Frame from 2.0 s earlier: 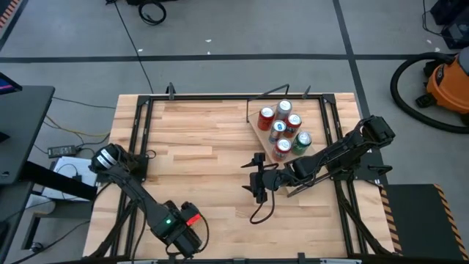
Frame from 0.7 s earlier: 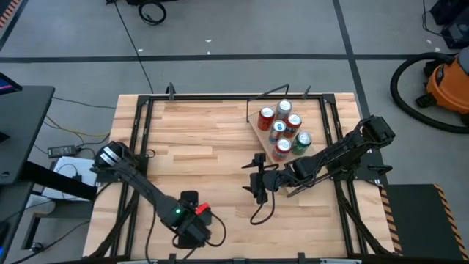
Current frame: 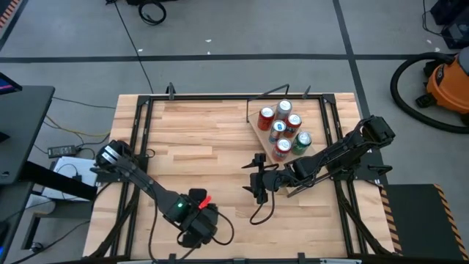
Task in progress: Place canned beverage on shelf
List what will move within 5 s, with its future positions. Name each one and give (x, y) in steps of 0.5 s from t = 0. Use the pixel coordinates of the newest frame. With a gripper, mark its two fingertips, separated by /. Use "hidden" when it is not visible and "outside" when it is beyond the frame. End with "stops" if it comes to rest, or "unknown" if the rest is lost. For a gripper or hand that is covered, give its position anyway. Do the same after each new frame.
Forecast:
robot's left gripper: (203, 209)/(200, 231) (193, 225)/(200, 247) (177, 227)/(193, 239) (181, 214)/(198, 224) (188, 209)/(199, 223) (201, 203)/(196, 220) (206, 203)/(193, 217) (210, 202)/(198, 219) (210, 205)/(214, 228) (187, 215)/(201, 230) (188, 215)/(204, 226)

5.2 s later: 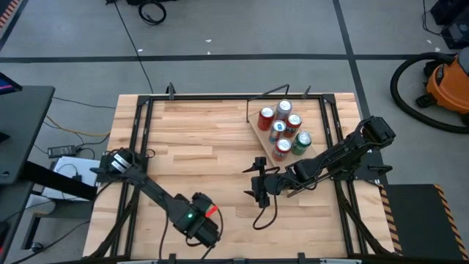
robot's left gripper: (189, 208)/(204, 221) (202, 200)/(212, 213) (215, 185)/(221, 199) (228, 170)/(232, 185) (229, 171)/(231, 189) (237, 182)/(238, 200) (233, 185)/(233, 204) (223, 181)/(221, 199) (211, 166)/(212, 185) (205, 149)/(212, 168) (205, 156)/(213, 174)
robot's right gripper: (244, 191)/(243, 172) (244, 191)/(243, 172) (251, 188)/(250, 168) (259, 186)/(259, 167) (256, 189)/(257, 169) (256, 191)/(256, 171) (255, 197)/(254, 177) (254, 201)/(252, 180) (242, 199)/(239, 177) (233, 202)/(232, 182) (236, 197)/(238, 177)

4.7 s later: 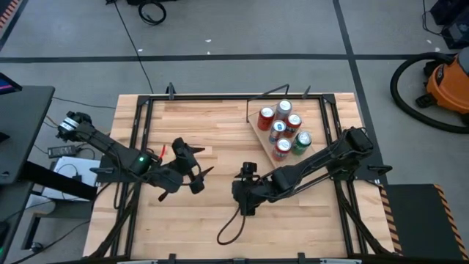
robot's left gripper: (205, 148)/(214, 166) (206, 159)/(214, 177) (206, 152)/(215, 170) (219, 154)/(225, 172) (219, 152)/(225, 171) (219, 152)/(225, 171) (219, 152)/(225, 171) (223, 156)/(227, 176) (222, 155)/(223, 176) (204, 141)/(206, 161) (191, 133)/(194, 152)
robot's right gripper: (234, 199)/(235, 178) (239, 197)/(241, 178) (243, 194)/(246, 178) (256, 192)/(258, 175) (271, 182)/(274, 166) (284, 176)/(289, 160) (287, 175)/(294, 160) (292, 169)/(299, 152) (299, 145)/(305, 128) (307, 132)/(313, 117) (309, 126)/(317, 115)

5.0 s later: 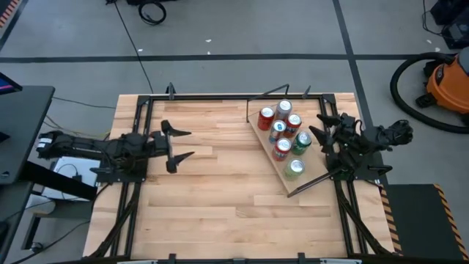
robot's left gripper: (192, 134)/(195, 153) (181, 134)/(183, 151) (184, 142)/(184, 159) (184, 147)/(182, 166) stops
robot's right gripper: (310, 126)/(317, 115) (307, 129)/(314, 117) (301, 133)/(307, 123) (299, 137)/(304, 125) (301, 126)/(307, 114) (299, 127)/(303, 116) stops

